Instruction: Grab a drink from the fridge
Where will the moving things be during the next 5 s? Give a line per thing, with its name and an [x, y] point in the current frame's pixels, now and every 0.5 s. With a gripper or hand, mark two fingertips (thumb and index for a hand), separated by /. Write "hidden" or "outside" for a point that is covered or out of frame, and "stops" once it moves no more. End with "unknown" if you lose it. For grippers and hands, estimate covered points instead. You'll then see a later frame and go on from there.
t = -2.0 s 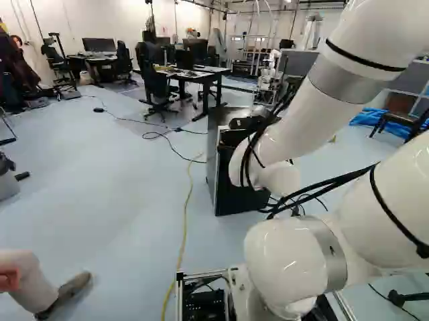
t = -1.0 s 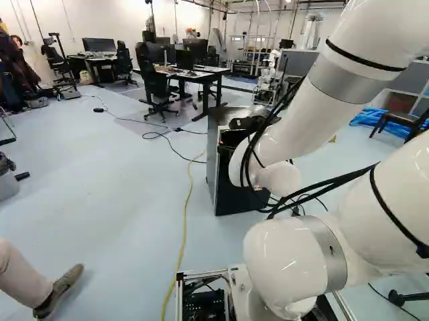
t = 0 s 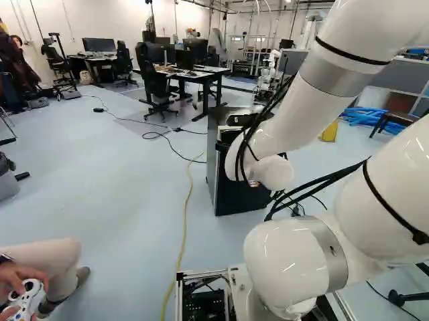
human hand on the right: [23, 292]/[47, 290] [41, 302]/[64, 299] [59, 311]/[81, 308] [77, 320]/[98, 318] [79, 320]/[99, 314] [79, 320]/[99, 312] [78, 320]/[99, 312] stops
robot's right gripper: [220, 140]/[249, 140] [217, 138]/[246, 139] [214, 137]/[242, 140] [209, 136]/[237, 140] [205, 138]/[232, 143] [201, 141]/[227, 146] [200, 141]/[225, 148] [203, 142]/[227, 149] [209, 140]/[231, 149] [211, 136]/[232, 147] [210, 134]/[231, 145]

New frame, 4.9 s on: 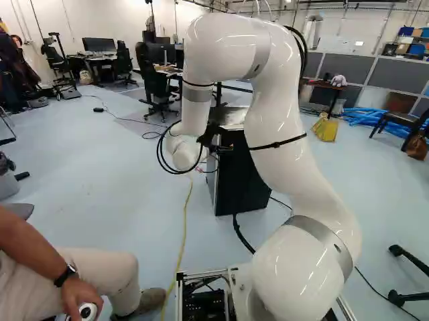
black mini fridge door: [248, 172] [248, 172] [248, 172] [248, 172] [248, 172] [248, 172] [248, 172] [248, 172] [251, 177] [253, 181] [253, 181]
human hand on the right: [76, 320]/[99, 314] [74, 320]/[99, 314] [72, 320]/[99, 314] [71, 320]/[99, 314] [71, 320]/[98, 314] [70, 320]/[98, 314] [69, 320]/[98, 314] [69, 320]/[98, 314] stops
robot's right gripper: [210, 134]/[231, 145] [211, 133]/[231, 144] [213, 133]/[233, 144] [215, 133]/[235, 144] [218, 132]/[237, 144] [219, 133]/[239, 144] [221, 133]/[241, 145] [222, 134]/[242, 146] [224, 136]/[244, 147] [226, 137]/[247, 149] [229, 140]/[250, 151]

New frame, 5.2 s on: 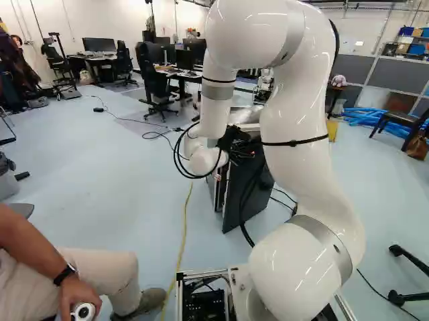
black mini fridge door: [253, 181] [254, 181] [255, 183] [258, 186] [263, 190] [271, 193] [279, 194] [286, 194] [293, 195] [300, 193] [306, 190]
robot's right gripper: [230, 141]/[252, 152] [233, 143]/[256, 155] [239, 145]/[263, 158] [248, 151]/[273, 164] [259, 157]/[286, 173] [273, 165]/[301, 183] [291, 172]/[320, 194] [309, 176]/[338, 203] [324, 177]/[349, 206] [338, 176]/[357, 206] [351, 175]/[366, 205]

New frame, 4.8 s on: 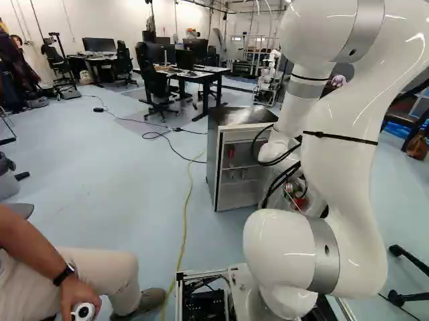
human hand on the right: [67, 320]/[97, 314] [67, 320]/[96, 314] [66, 320]/[96, 314] [66, 320]/[95, 314] [67, 320]/[95, 314] [70, 320]/[96, 314] [69, 320]/[96, 313] [68, 320]/[96, 313] [70, 320]/[98, 311] [75, 320]/[102, 308] [80, 320]/[106, 305]
robot's right gripper: [346, 175]/[362, 205] [359, 174]/[371, 204] [360, 173]/[374, 203] [347, 167]/[370, 195] [328, 162]/[358, 186] [307, 159]/[340, 178] [286, 152]/[318, 165] [271, 148]/[301, 156] [261, 149]/[287, 154] [252, 151]/[276, 153] [247, 154]/[269, 155]

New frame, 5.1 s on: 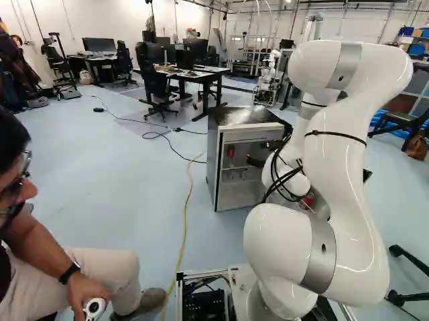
human hand on the right: [80, 320]/[107, 304] [101, 311]/[119, 292] [106, 308]/[121, 292] [107, 307]/[121, 291] [106, 307]/[122, 291] [106, 308]/[122, 291] [106, 301]/[122, 291] [105, 297]/[122, 291] [105, 302]/[122, 291] stops
robot's right gripper: [248, 155]/[269, 155] [251, 157]/[272, 158] [246, 159]/[265, 158] [242, 156]/[260, 154] [238, 156]/[256, 152] [236, 156]/[253, 153] [235, 158]/[252, 154] [236, 158]/[251, 154] [237, 157]/[249, 154] [237, 157]/[248, 154] [234, 154]/[245, 151]

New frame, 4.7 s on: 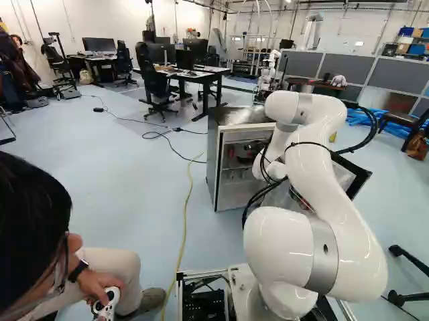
robot's right gripper: [236, 155]/[247, 152] [233, 154]/[244, 150] [232, 155]/[243, 151] [231, 158]/[242, 155] [230, 159]/[240, 155] [230, 157]/[240, 153] [230, 156]/[240, 152] [230, 154]/[240, 151] stops

